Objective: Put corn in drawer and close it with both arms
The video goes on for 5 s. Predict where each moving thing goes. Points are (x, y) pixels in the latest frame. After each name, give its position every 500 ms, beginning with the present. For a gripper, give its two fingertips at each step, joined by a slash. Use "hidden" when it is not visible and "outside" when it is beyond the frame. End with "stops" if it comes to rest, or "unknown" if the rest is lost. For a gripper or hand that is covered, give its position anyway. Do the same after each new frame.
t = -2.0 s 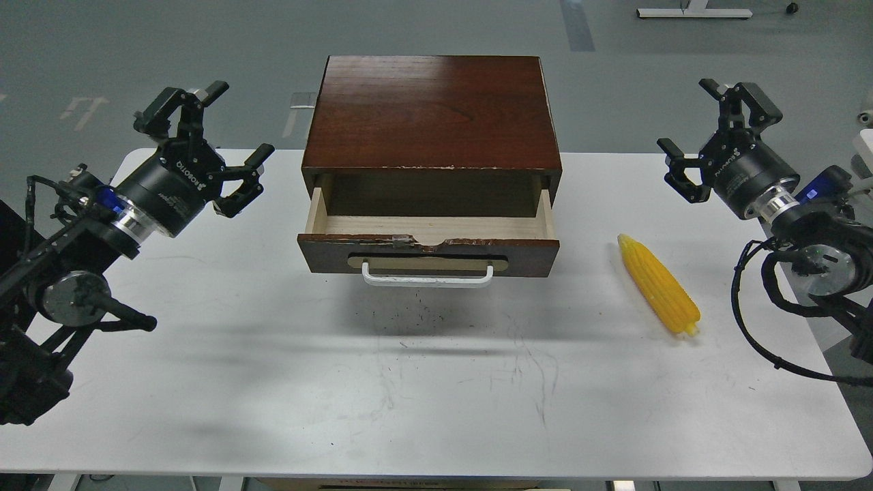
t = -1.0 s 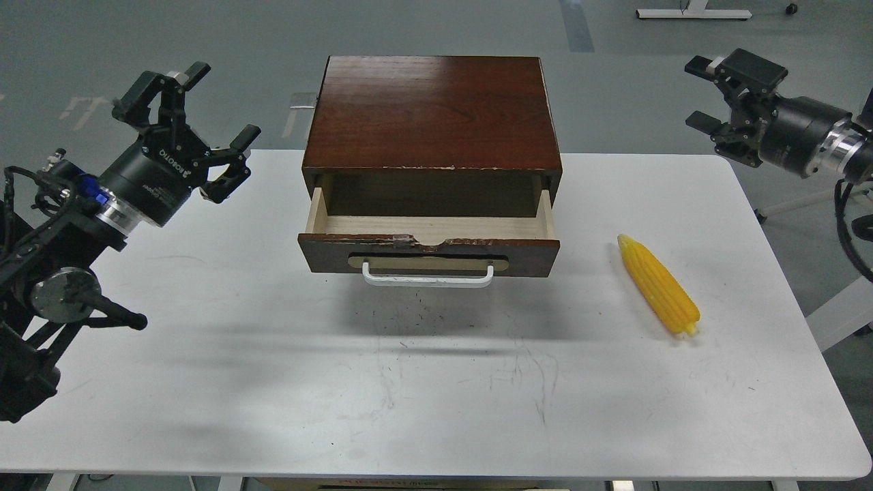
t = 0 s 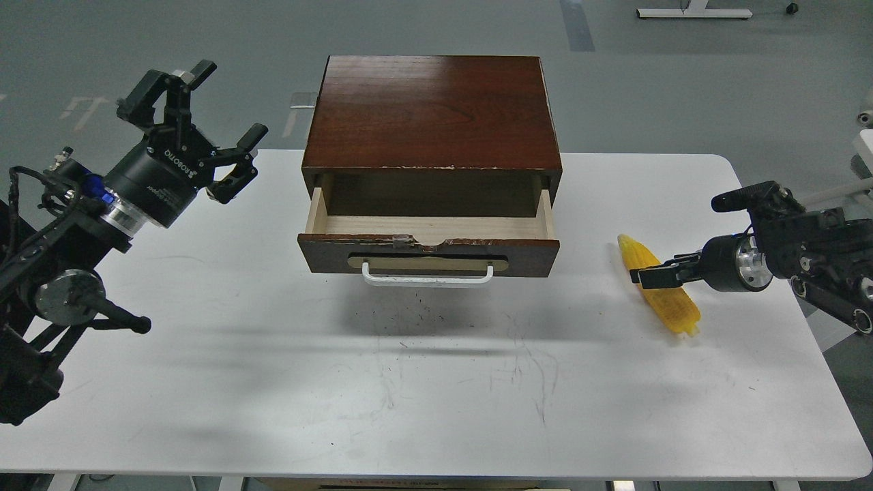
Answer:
yellow corn cob: (660, 285) (660, 257) (626, 150) (515, 111) (480, 143) (444, 175) (414, 204) (412, 206) (410, 217) stops
robot's left gripper: (202, 57)/(256, 115) (201, 58)/(255, 116) (199, 56)/(253, 114) (197, 54)/(251, 112) (181, 50)/(236, 109) (181, 49)/(235, 109) (182, 51)/(236, 111) (176, 46)/(232, 106) (197, 44)/(245, 104) (362, 50)/(366, 65) (496, 266)/(496, 266)
robot's right gripper: (636, 276)/(674, 265) (655, 282)/(657, 282) (634, 120)/(637, 119) (500, 122)/(501, 121) (450, 171)/(451, 168) (438, 200)/(442, 178) (433, 215)/(442, 159) (422, 79)/(464, 43) (643, 4)/(635, 60) (742, 87)/(714, 139) (748, 113)/(718, 163)

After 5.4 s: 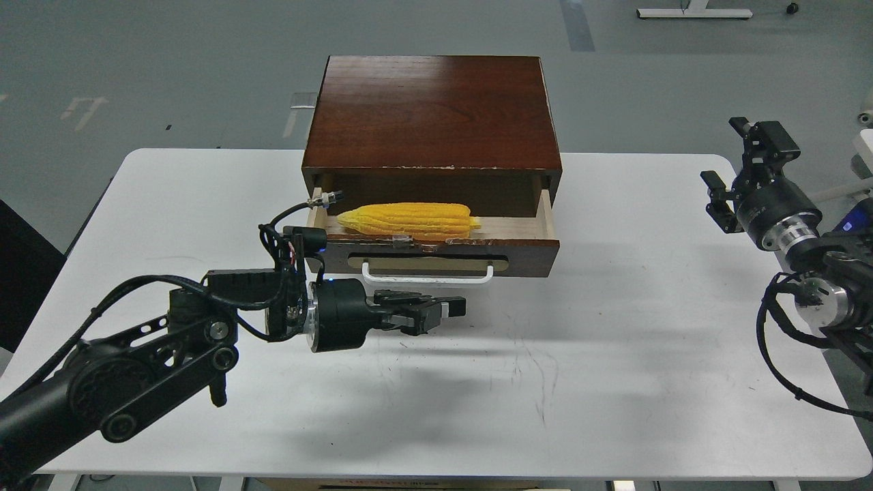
yellow corn cob: (409, 220) (409, 220) (409, 220) (410, 206) (411, 187) hidden hidden hidden hidden hidden hidden
wooden drawer with white handle: (428, 235) (428, 235) (428, 235) (428, 219) (428, 204) (429, 189) (430, 180) stops
robot's left gripper: (471, 305)/(471, 305) (436, 297)/(436, 297) (425, 290)/(425, 290) (412, 270)/(412, 270) (412, 251)/(412, 251) (402, 230)/(402, 230) (397, 213)/(397, 213) (394, 209)/(394, 209) (389, 200)/(389, 200) (388, 199)/(388, 199) (370, 194)/(352, 226)
robot's right gripper: (737, 120)/(708, 169) (734, 129)/(707, 177) (732, 131)/(705, 180) (726, 142)/(699, 189) (722, 149)/(695, 197) (721, 157)/(695, 203) (721, 159)/(695, 206) stops

